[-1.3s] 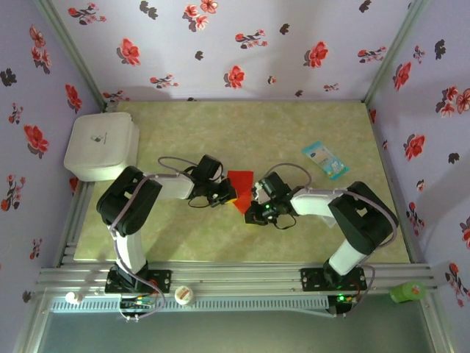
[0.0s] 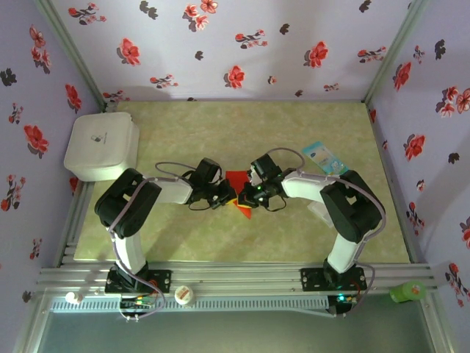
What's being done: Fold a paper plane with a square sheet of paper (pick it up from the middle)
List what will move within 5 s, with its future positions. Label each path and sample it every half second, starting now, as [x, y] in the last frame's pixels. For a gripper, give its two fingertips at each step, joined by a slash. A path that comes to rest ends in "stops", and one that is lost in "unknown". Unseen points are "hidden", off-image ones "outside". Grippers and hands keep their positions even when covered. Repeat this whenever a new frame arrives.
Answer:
robot's left gripper: [236, 198]/[236, 198] [235, 197]/[235, 197] [234, 198]/[234, 198] [233, 197]/[233, 197] [224, 192]/[224, 192] [217, 187]/[217, 187] [233, 190]/[233, 190] [232, 197]/[232, 197] stops

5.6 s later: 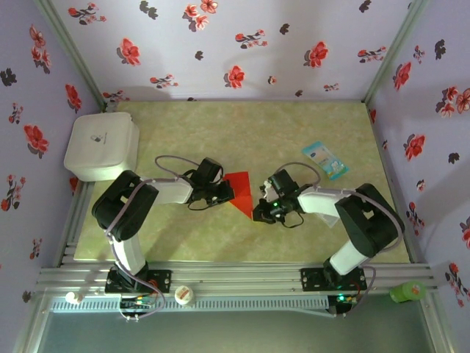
robot's left gripper: [233, 197]/[233, 197] [233, 197]/[233, 197] [232, 197]/[233, 197] [235, 199]/[236, 199] [242, 203]/[242, 203] [235, 202]/[236, 202] [227, 198]/[228, 197] [214, 193]/[218, 191] [212, 186]/[220, 181] [214, 189]/[222, 183] [215, 190]/[223, 184]
robot's right gripper: [253, 220]/[255, 220] [249, 206]/[250, 207] [249, 213]/[249, 213] [249, 213]/[249, 213] [249, 213]/[249, 213] [249, 213]/[249, 213] [249, 212]/[249, 212] [248, 211]/[249, 212] [252, 195]/[257, 197] [248, 194]/[251, 196] [248, 195]/[248, 195]

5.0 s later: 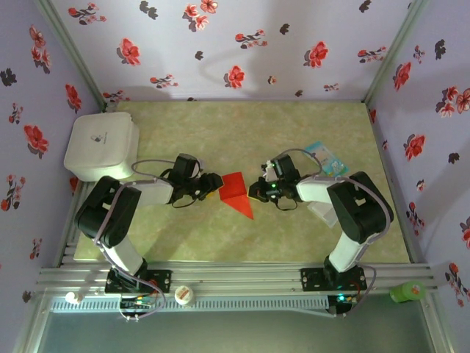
robot's left gripper: [215, 190]/[223, 184] [216, 189]/[224, 183] [219, 188]/[226, 182] [222, 186]/[226, 182] [224, 183]/[224, 183] stops
robot's right gripper: [248, 195]/[248, 195] [249, 190]/[249, 191] [249, 189]/[249, 189] [249, 189]/[249, 189] [253, 193]/[256, 195] [270, 185]/[277, 187] [257, 199]/[267, 193] [250, 203]/[258, 196] [247, 209]/[253, 202] [238, 206]/[244, 199] [239, 202]/[242, 199]

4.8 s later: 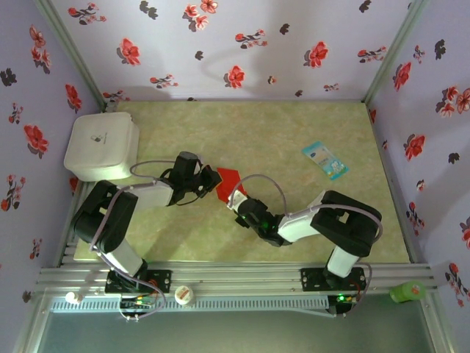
robot's left gripper: [222, 180]/[222, 180] [222, 180]/[222, 179] [220, 181]/[224, 178] [216, 184]/[224, 176] [217, 181]/[224, 174] [221, 178]/[221, 178] [221, 177]/[221, 177] [217, 178]/[222, 172] [211, 176]/[218, 170] [210, 175]/[218, 168] [209, 171]/[216, 165]
robot's right gripper: [239, 204]/[243, 199] [240, 201]/[242, 199] [242, 199]/[242, 199] [243, 200]/[243, 200] [243, 201]/[243, 201] [242, 203]/[245, 201] [242, 202]/[244, 201] [244, 201]/[244, 200] stops

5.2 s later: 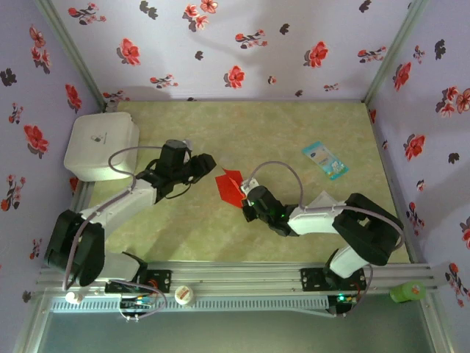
robot's left gripper: [207, 169]/[215, 163] [204, 175]/[211, 169] [204, 178]/[211, 172] [208, 181]/[215, 175] [210, 183]/[217, 177] [212, 182]/[217, 178] [221, 182]/[224, 180] [231, 183]/[231, 183] [234, 182]/[235, 181] [237, 184]/[238, 183] [240, 182]/[241, 181]

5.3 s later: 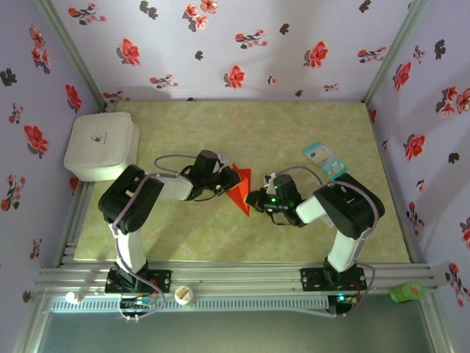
robot's left gripper: [240, 181]/[242, 181] [240, 182]/[242, 181] [244, 181]/[245, 180] [235, 188]/[236, 188] [233, 191]/[233, 191] [229, 193]/[230, 192] [237, 185]/[239, 184] [243, 183]/[245, 183] stops

